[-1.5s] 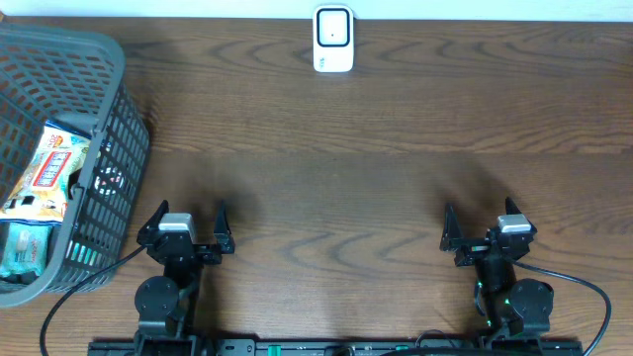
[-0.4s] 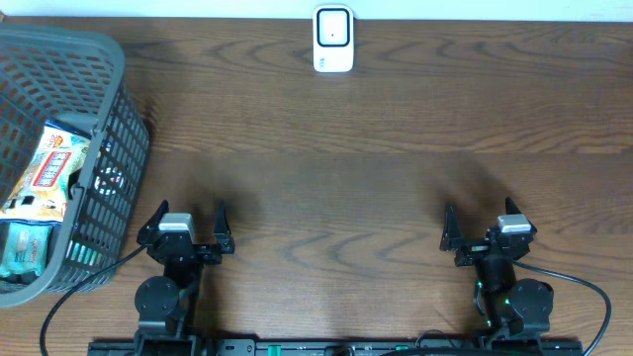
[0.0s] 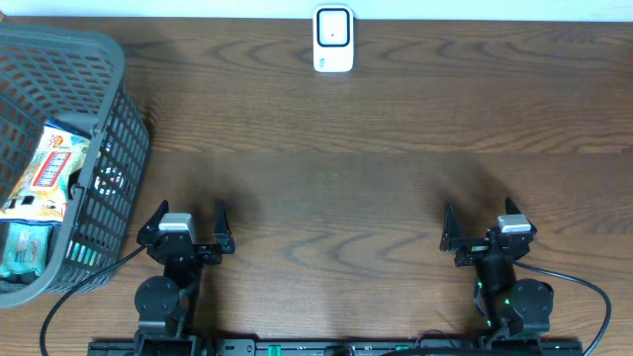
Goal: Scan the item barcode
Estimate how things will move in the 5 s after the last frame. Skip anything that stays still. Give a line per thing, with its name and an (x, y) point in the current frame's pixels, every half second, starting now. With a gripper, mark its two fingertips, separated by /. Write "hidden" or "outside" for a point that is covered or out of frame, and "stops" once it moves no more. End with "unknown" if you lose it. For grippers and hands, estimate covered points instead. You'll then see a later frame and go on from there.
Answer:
robot's left gripper: (170, 203)/(222, 204) (170, 203)/(222, 203) (184, 190)/(235, 200) (129, 192)/(198, 210) (21, 94)/(127, 97) outside outside outside outside/(23, 184) (10, 229)/(34, 182) (37, 231)/(60, 186)

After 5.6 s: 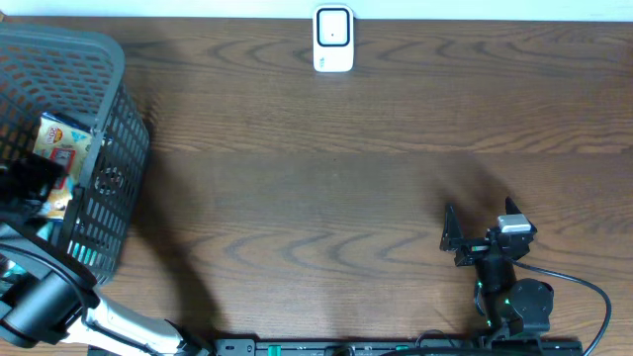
yellow snack bag: (58, 166) (60, 159) (61, 154) (61, 155) (62, 155) (65, 151) (67, 146) (66, 145) (43, 122) (19, 71) (71, 42)
robot's left gripper: (48, 219)/(68, 176) (61, 202)/(66, 191) (36, 186)/(45, 161) (36, 225)/(56, 180) (38, 209)/(56, 166) (48, 191)/(58, 160) (51, 180)/(60, 147) (55, 162)/(56, 160) outside outside (74, 10)/(74, 9)

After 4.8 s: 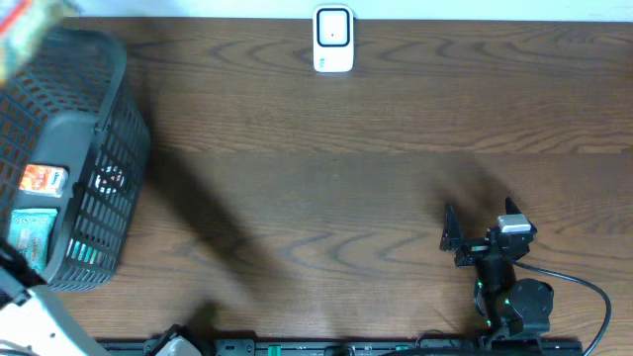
yellow snack bag: (15, 26) (154, 65) (293, 105) (368, 128) (346, 127) (324, 125) (311, 125) (311, 125) (319, 123) (349, 115) (380, 111)
robot's left gripper: outside (236, 28)/(237, 27) (349, 86)/(350, 85) (360, 112)/(378, 105) (319, 87)/(349, 76) (277, 111)/(314, 100) (251, 109)/(262, 106) (239, 125)/(241, 124) (257, 133)/(258, 132) (295, 119)/(296, 118) (337, 117)/(338, 117)

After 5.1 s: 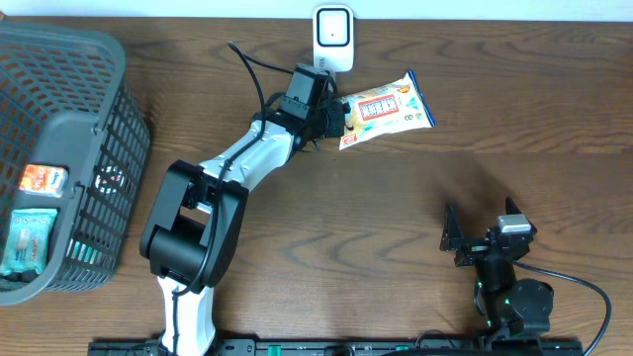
yellow snack bag: (386, 111) (386, 111) (386, 111) (388, 112) (399, 118) (406, 146) (407, 153) (411, 152) (420, 153) stops
robot's left gripper: (339, 118)/(341, 118) (309, 114)/(346, 103) (327, 121)/(363, 108) (339, 128)/(350, 123) (367, 138)/(368, 138) (371, 171)/(372, 171) (360, 172)/(362, 172) (367, 132)/(369, 132) (378, 148)/(379, 148) (370, 150)/(388, 148) (341, 130)/(371, 125)

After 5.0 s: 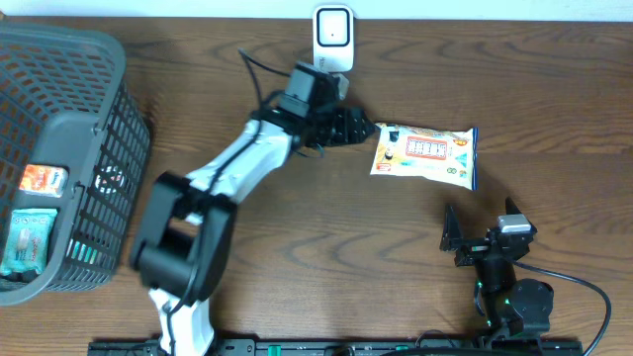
robot's left gripper: (341, 130)/(371, 125) (242, 75)/(281, 70) (37, 79)/(87, 47) outside/(6, 141) outside/(29, 184) outside/(39, 204) (2, 232)/(34, 194) (28, 245)/(57, 209) (25, 245)/(51, 209) (33, 246)/(44, 229) (28, 235)/(30, 232)

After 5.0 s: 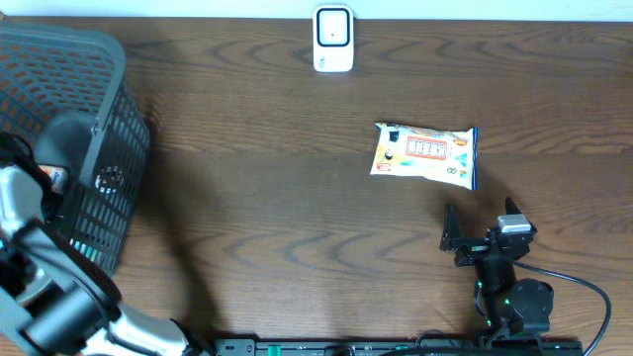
teal wipes packet: hidden hidden (37, 70) (211, 91) (319, 110) (328, 126) (338, 141) (341, 147) stops
robot's left gripper: (28, 235)/(30, 232) outside (52, 68)/(53, 65) (266, 80)/(269, 80) (340, 130)/(342, 130) (340, 138)/(351, 140) (337, 129)/(360, 133) (176, 61)/(211, 53) outside (4, 212)/(12, 179) (28, 211)/(35, 181)

